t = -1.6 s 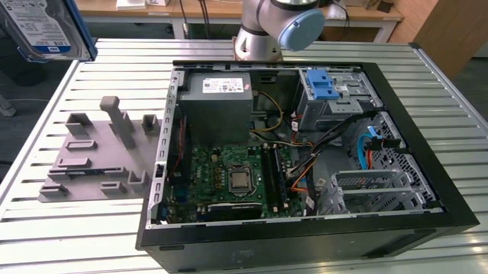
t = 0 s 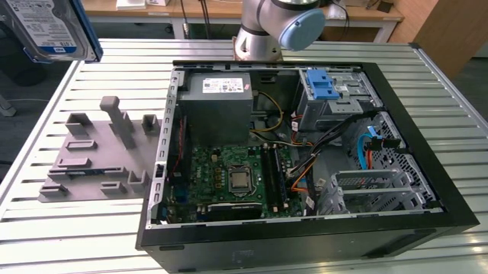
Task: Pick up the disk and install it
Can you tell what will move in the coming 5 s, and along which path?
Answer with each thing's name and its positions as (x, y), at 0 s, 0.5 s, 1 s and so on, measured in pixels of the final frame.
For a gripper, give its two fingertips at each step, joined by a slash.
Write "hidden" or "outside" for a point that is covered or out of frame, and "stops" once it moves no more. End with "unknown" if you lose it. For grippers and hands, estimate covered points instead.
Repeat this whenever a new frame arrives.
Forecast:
hard drive in blue caddy: (48, 21) (49, 22) (50, 23) (55, 23) (59, 23) (64, 24) (68, 24) (71, 24) (74, 26) (75, 28) (81, 29)
gripper: outside outside outside outside/(11, 0) outside/(17, 0) outside/(23, 0) outside/(28, 0) outside/(33, 1) outside/(34, 3) outside/(35, 6) outside/(42, 7)

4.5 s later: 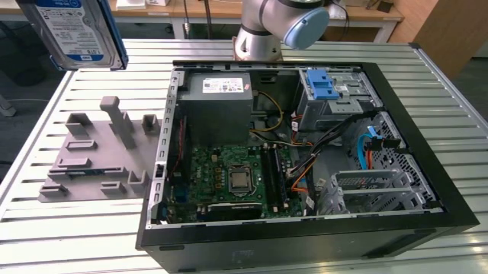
hard drive in blue caddy: (75, 28) (81, 29) (86, 29) (91, 30) (94, 33) (97, 34) (103, 35) (109, 35) (114, 35) (121, 36) (127, 36)
gripper: outside/(35, 6) outside/(42, 7) outside/(50, 8) outside/(54, 9) (64, 2)/(56, 12) (67, 4)/(59, 14) (72, 5)/(65, 15) (79, 5)/(72, 16) (85, 6)/(79, 16) (92, 6)/(86, 16) (98, 6)/(93, 16)

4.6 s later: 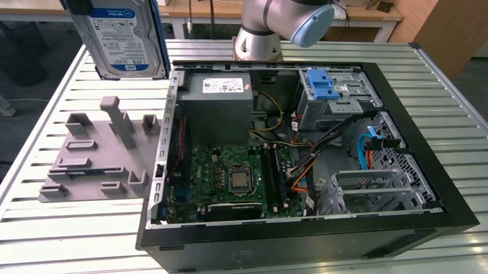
hard drive in blue caddy: (122, 36) (128, 36) (134, 36) (141, 36) (147, 36) (151, 37) (155, 37) (155, 37) (156, 37) (162, 38) (168, 40)
gripper: (94, 6)/(88, 16) (100, 6)/(94, 16) (106, 6)/(101, 16) (114, 7)/(109, 17) (122, 7)/(117, 17) (127, 8)/(123, 18) (131, 9)/(127, 19) (131, 9)/(127, 19) (132, 9)/(128, 19) (136, 10)/(132, 21) (144, 11)/(140, 22)

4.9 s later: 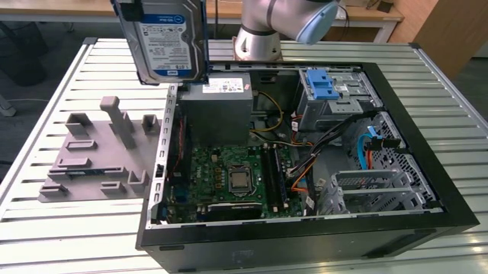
hard drive in blue caddy: (167, 40) (172, 40) (178, 40) (183, 40) (188, 40) (195, 40) (202, 40) (208, 40) (214, 40) (220, 40) (226, 40)
gripper: (142, 11)/(138, 22) (149, 12)/(146, 22) (152, 12)/(149, 22) (158, 12)/(155, 22) (164, 12)/(162, 22) (171, 12)/(168, 22) (177, 12)/(176, 22) (184, 12)/(183, 22) (191, 12)/(190, 22) (198, 12)/(197, 23) (204, 12)/(203, 23)

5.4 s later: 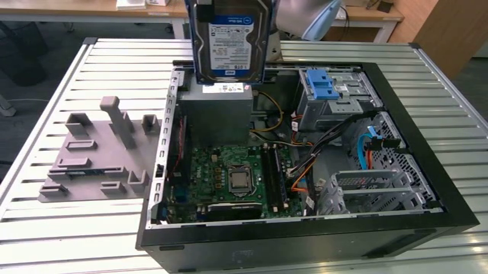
hard drive in blue caddy: (231, 40) (238, 40) (245, 40) (251, 41) (257, 43) (262, 44) (267, 46) (272, 47) (276, 49) (281, 50) (285, 52)
gripper: (209, 12)/(208, 23) (215, 12)/(215, 23) (223, 12)/(223, 23) (230, 13)/(231, 23) (237, 13)/(238, 23) (242, 15)/(244, 26) (246, 18)/(247, 29) (250, 20)/(252, 31) (254, 22)/(256, 34) (259, 24)/(261, 35) (264, 25)/(267, 37)

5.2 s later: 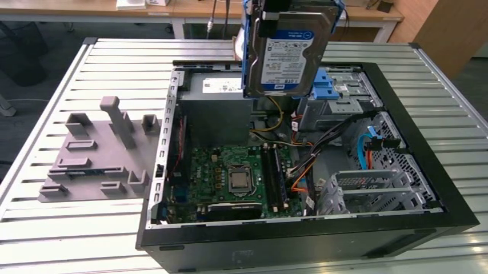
hard drive in blue caddy: (287, 53) (287, 53) (287, 53) (287, 53) (288, 54) (290, 57) (291, 59) (292, 62) (294, 66) (296, 71) (298, 75)
gripper: (264, 25)/(267, 37) (265, 25)/(268, 37) (265, 25)/(268, 37) (265, 25)/(268, 37) (267, 26)/(270, 37) (267, 29)/(270, 41) (267, 31)/(270, 43) (268, 35)/(270, 47) (269, 39)/(271, 52) (270, 46)/(273, 59) (273, 47)/(275, 60)

